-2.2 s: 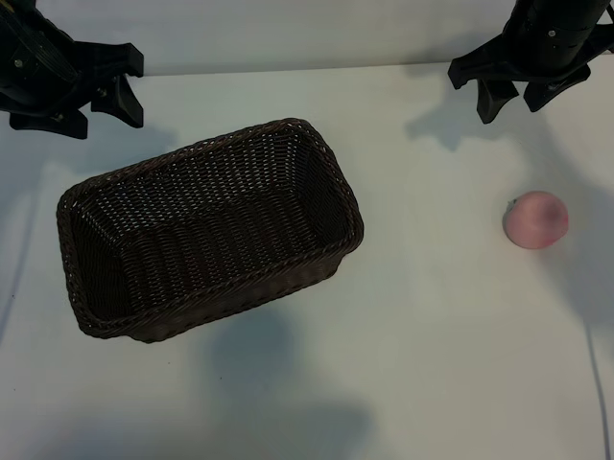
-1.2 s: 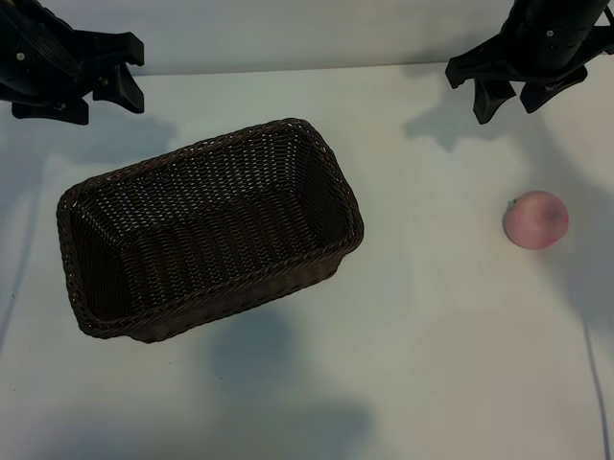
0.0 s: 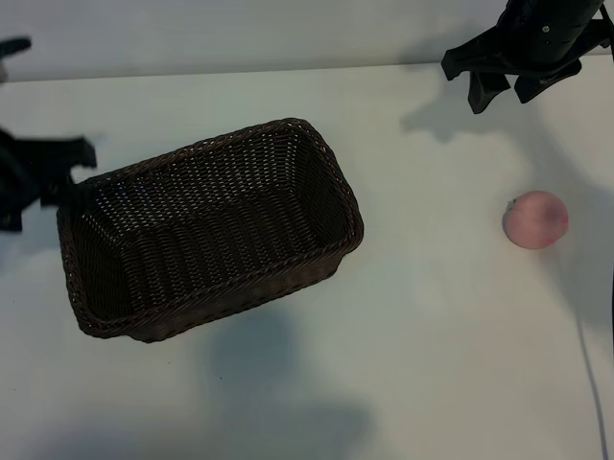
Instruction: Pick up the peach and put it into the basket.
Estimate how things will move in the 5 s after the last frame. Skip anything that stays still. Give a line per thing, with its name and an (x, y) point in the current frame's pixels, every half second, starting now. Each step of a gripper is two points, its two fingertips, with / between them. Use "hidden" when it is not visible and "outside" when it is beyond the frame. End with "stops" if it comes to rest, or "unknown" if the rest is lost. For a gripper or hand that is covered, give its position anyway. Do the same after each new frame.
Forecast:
dark brown wicker basket: (209, 229) (209, 229) (208, 232) (223, 229) (263, 178) (294, 142) (326, 161) (343, 174) (343, 168) stops
robot's left gripper: (17, 224)/(73, 208) (46, 271)/(96, 252) (84, 285)/(124, 269) (95, 274)/(126, 261) (156, 206)/(169, 199) (177, 151)/(190, 145) (224, 151)/(237, 147) (238, 169)/(251, 166) (240, 172)/(252, 168) (215, 156)/(256, 143) (155, 104)/(201, 97)

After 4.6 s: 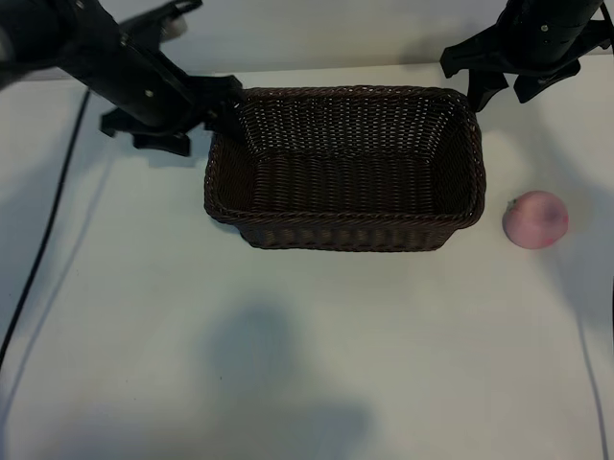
pink peach: (535, 219) (535, 219) (535, 219) (535, 219) (535, 219) (535, 216) (546, 201) (538, 152) (488, 120) (420, 153) (385, 179)
robot's left gripper: (196, 146)/(240, 135) (135, 94)/(183, 89) (120, 67)/(171, 62) (120, 67)/(171, 62) (121, 66)/(171, 62) (124, 67)/(174, 61) (127, 72)/(176, 67) (140, 101)/(188, 96) stops
robot's right gripper: (475, 104)/(517, 96) (490, 111)/(532, 102) (505, 106)/(550, 97) (542, 172)/(583, 168) (527, 204)/(562, 203) (543, 205)/(546, 205) (550, 186)/(554, 186) (556, 165)/(560, 165) (486, 92)/(490, 92) (387, 146)/(390, 145) (369, 164)/(391, 159)

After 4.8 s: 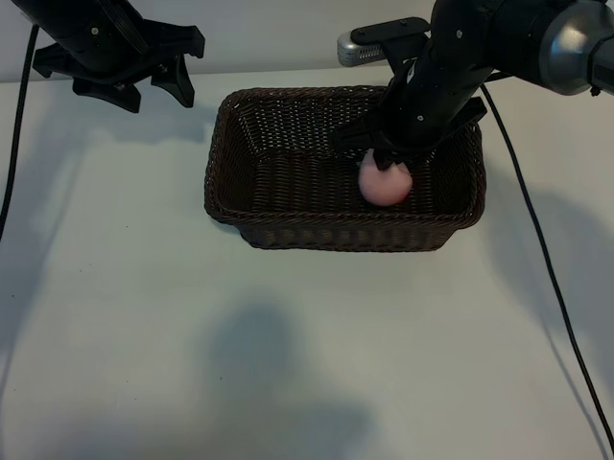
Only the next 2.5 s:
robot's right gripper: (378, 162)/(384, 160) (359, 144)/(396, 135) (396, 95)/(435, 84) (534, 69)/(572, 66) (517, 70)/(555, 68) (516, 72)/(554, 68)

